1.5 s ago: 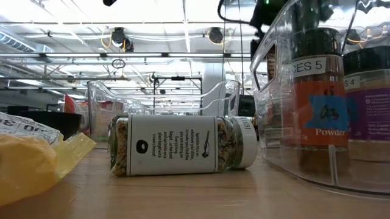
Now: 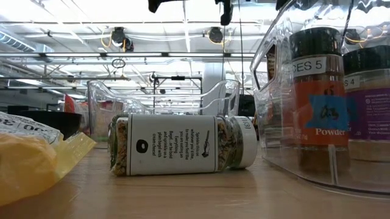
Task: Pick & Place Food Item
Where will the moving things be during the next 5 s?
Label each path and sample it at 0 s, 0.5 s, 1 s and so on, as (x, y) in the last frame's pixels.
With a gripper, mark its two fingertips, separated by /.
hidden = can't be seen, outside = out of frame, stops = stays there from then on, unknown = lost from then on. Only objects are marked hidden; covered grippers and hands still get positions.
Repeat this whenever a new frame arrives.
robot's left gripper: outside outside (196, 5)/outside (196, 4)/(196, 3) (186, 2)/(186, 2) (159, 15)/(159, 14) (150, 16)/(150, 16) (146, 10)/(146, 10) (145, 9)/(145, 8) (144, 11)/(144, 10) (144, 12)/(144, 11)

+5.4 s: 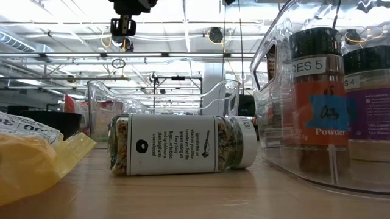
thin wrapped snack stick: hidden hidden hidden hidden hidden hidden (168, 41) (154, 78) (165, 103) hidden hidden
robot's left gripper: (146, 11)/(146, 10) (148, 15)/(149, 12) (150, 5)/(151, 4) outside outside outside outside outside outside outside outside
robot's right gripper: outside (185, 1)/outside (187, 6)/(187, 5) (188, 8)/(188, 8) (188, 11)/(188, 11) (189, 19)/(189, 19) (184, 49)/(184, 50) (170, 83)/(171, 83) (176, 109)/(177, 110) (174, 108)/(176, 110) (165, 65)/(169, 73)

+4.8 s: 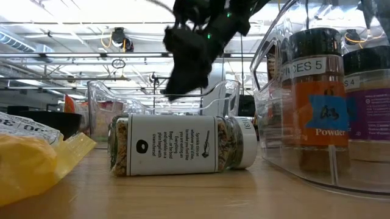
yellow ramen packet: hidden hidden hidden hidden hidden hidden hidden (269, 72) (239, 33) (231, 23) (225, 14)
robot's right gripper: (168, 94)/(173, 100) (167, 22)/(171, 32) outside (307, 2)/(295, 19) (355, 39)/(339, 55) (375, 78)/(360, 88) (366, 89)/(365, 89) (286, 42)/(286, 42) (243, 3)/(243, 3) outside outside

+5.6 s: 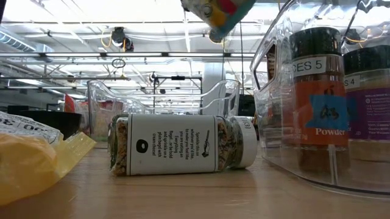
yellow ramen packet: (219, 3) (221, 6) (217, 13) (191, 25) (161, 50) (140, 71) (135, 92) (137, 111) (136, 120) stops
robot's left gripper: outside outside outside outside (163, 34)/(163, 34) (144, 51)/(144, 51) (140, 78)/(140, 78) (140, 98)/(140, 98) (137, 101)/(139, 100) (136, 102)/(144, 98) (140, 67)/(147, 59)
robot's right gripper: outside outside outside outside outside/(236, 3) (241, 24)/(243, 29) (237, 25)/(239, 30) stops

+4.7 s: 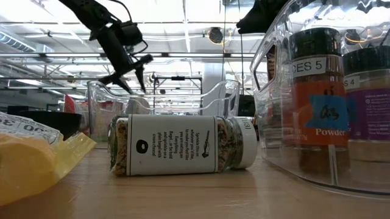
robot's left gripper: (137, 97)/(146, 92) (141, 44)/(147, 35) outside outside outside outside outside outside (12, 53)/outside outside (10, 63)/outside
robot's right gripper: (237, 25)/(239, 30) (237, 25)/(239, 30) (233, 14)/(235, 20) outside/(230, 8) outside outside/(221, 8) (220, 17)/(223, 25) (225, 9)/(227, 21) (235, 4)/(235, 17) stops

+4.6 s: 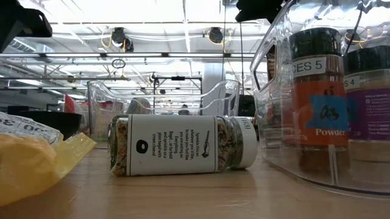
robot's left gripper: outside (10, 62)/outside outside outside (3, 52)/outside outside outside outside outside outside outside
robot's right gripper: (234, 7)/(234, 18) (234, 7)/(234, 18) (237, 10)/(236, 21) (237, 11)/(237, 21) stops

